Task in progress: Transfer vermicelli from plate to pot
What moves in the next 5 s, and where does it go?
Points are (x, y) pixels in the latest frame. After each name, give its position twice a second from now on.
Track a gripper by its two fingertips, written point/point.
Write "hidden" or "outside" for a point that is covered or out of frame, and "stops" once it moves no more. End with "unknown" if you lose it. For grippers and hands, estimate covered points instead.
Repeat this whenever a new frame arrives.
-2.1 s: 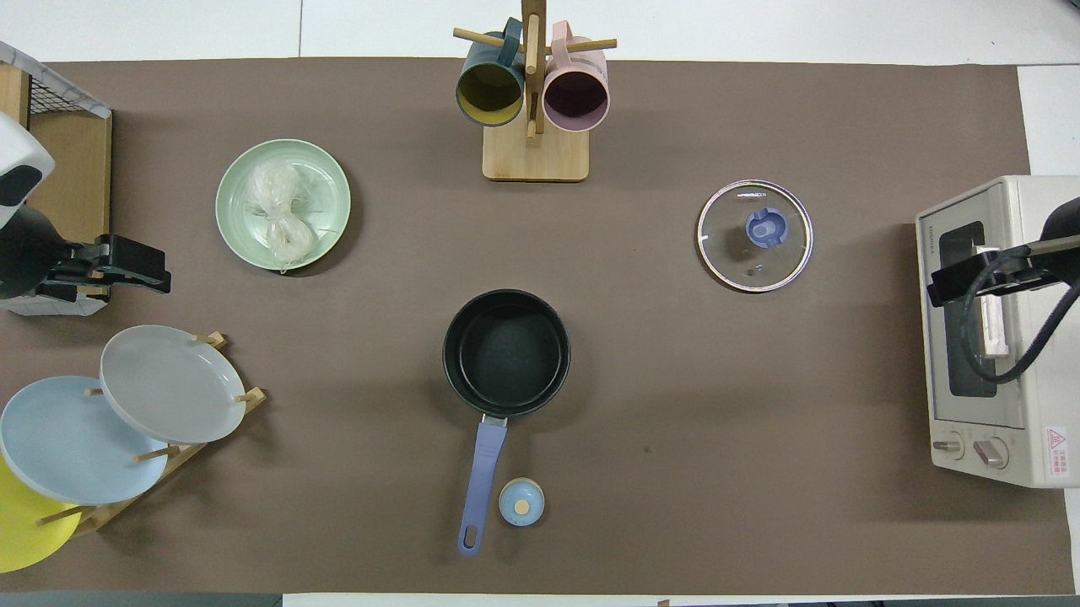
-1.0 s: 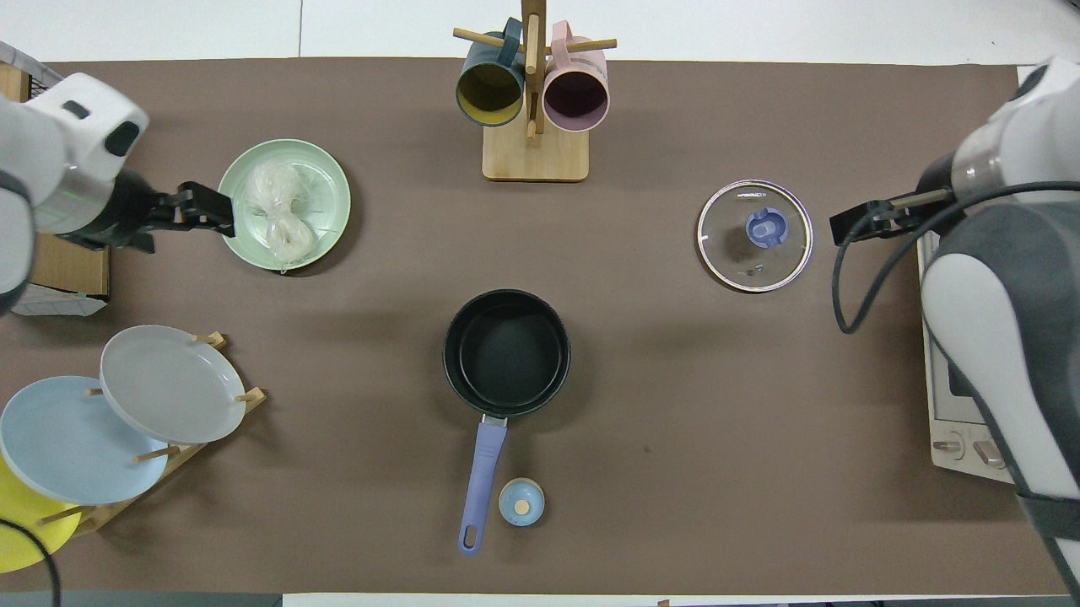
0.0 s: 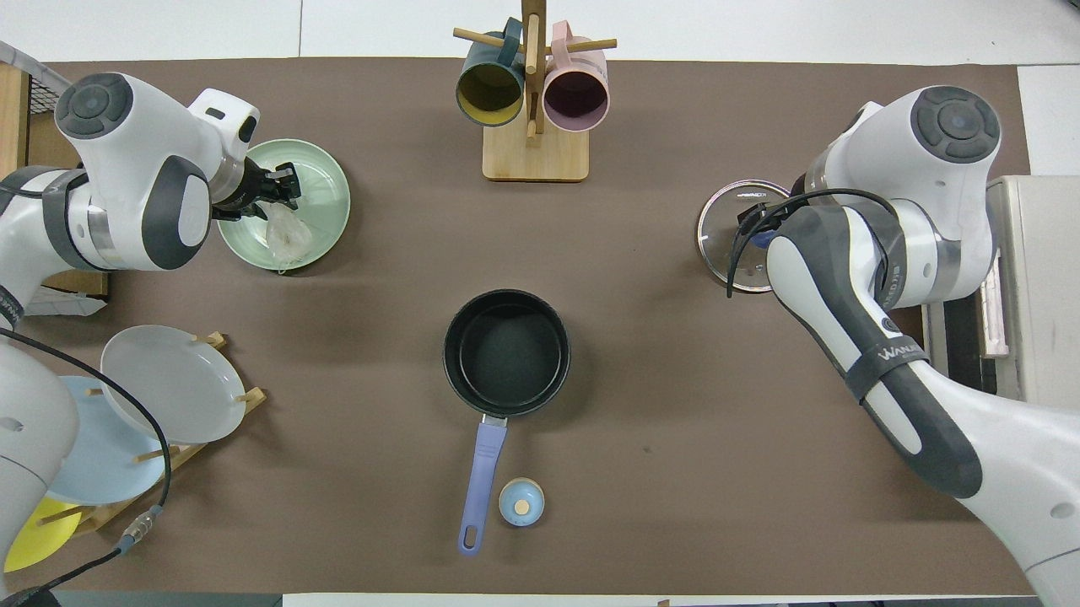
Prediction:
white vermicelli bundle: (282, 216) (285, 223) (393, 308) (502, 380) (516, 366) (505, 354) (505, 354) (505, 354) hidden hidden hidden
glass lid with blue knob: (754, 236) (754, 236) (754, 236) (751, 236) (751, 231) (768, 235) (734, 248) (607, 289) hidden hidden hidden
robot's left gripper: (287, 202)/(266, 210) (276, 192)/(260, 199) (424, 298)/(404, 306) (505, 359)/(489, 366) (516, 346)/(502, 352) (444, 291)/(381, 315) (207, 255)/(122, 273) (192, 257)/(107, 268) (183, 261)/(96, 273) stops
robot's right gripper: (803, 216)/(743, 228) (786, 218)/(734, 232) (783, 220)/(735, 235) (779, 222)/(741, 235) (781, 216)/(742, 231) (804, 216)/(761, 232) (778, 227)/(732, 242) (641, 275)/(589, 279) (534, 325)/(483, 325) (525, 335)/(476, 336) (527, 337)/(480, 339)

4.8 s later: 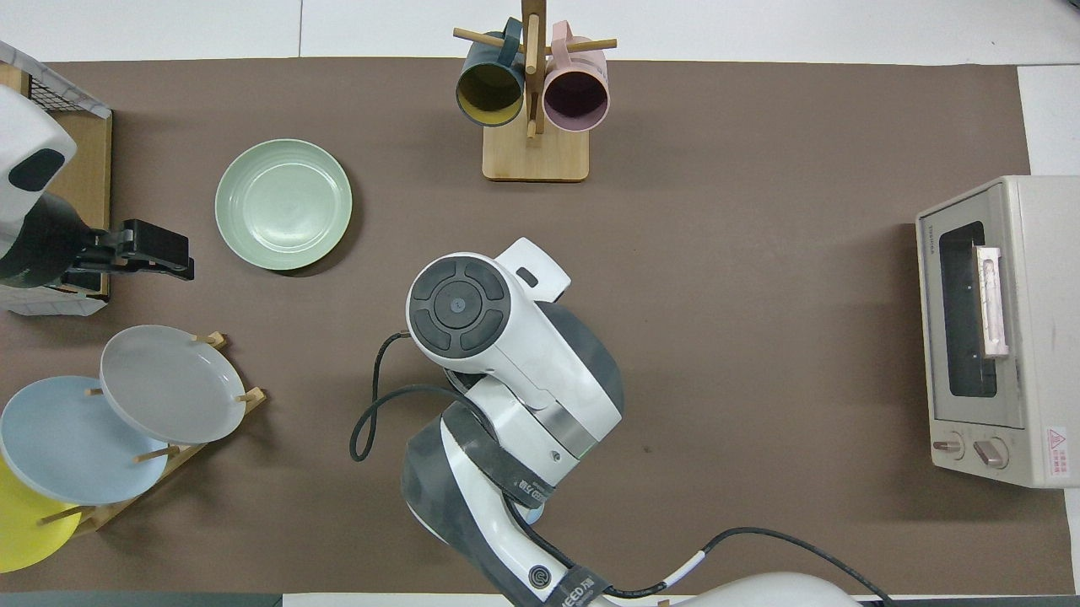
robot's left gripper: (183, 267)/(95, 278) (179, 266)/(89, 278) (161, 264)/(68, 274) (156, 263)/(62, 275) (151, 269)/(56, 280) (153, 269)/(58, 280) stops
robot's right gripper: (525, 336)/(478, 337) (527, 338)/(480, 339) (526, 337)/(480, 339) (531, 335)/(484, 336) (530, 339)/(483, 340) (532, 340)/(485, 339) (531, 342)/(484, 342) (527, 347)/(480, 345) (528, 350)/(481, 349) (532, 351)/(479, 350) (593, 301)/(521, 297)

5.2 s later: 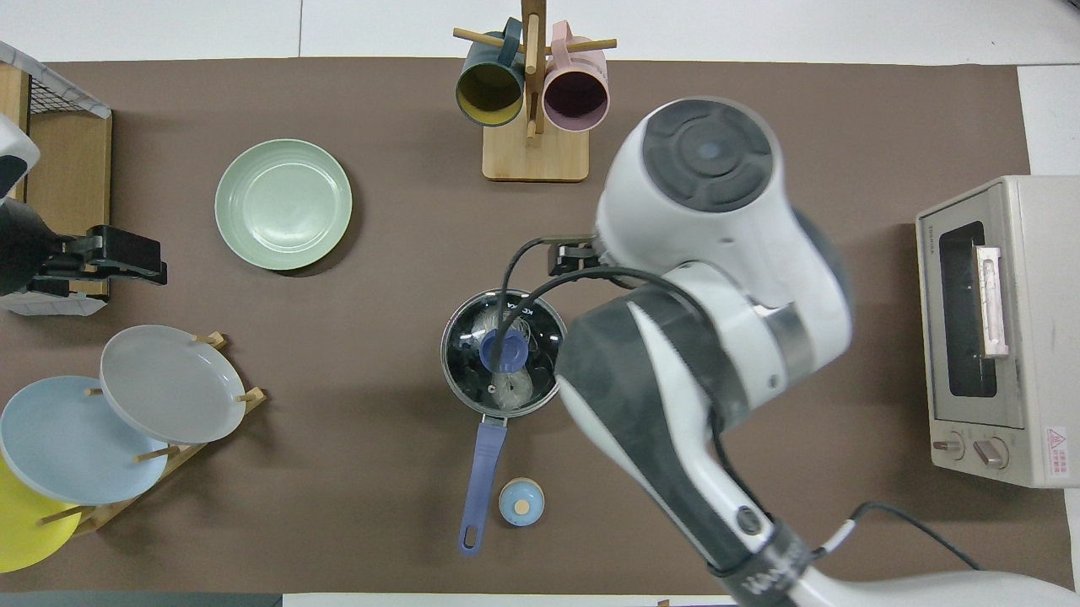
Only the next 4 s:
robot's right gripper: (651, 275)/(574, 273) (883, 252)/(791, 256) (962, 273)/(872, 281) (986, 282)/(898, 293) (1002, 277)/(914, 286) (1002, 277)/(914, 286) (1008, 275)/(919, 284) (1018, 269)/(926, 278) (1016, 271)/(925, 280)

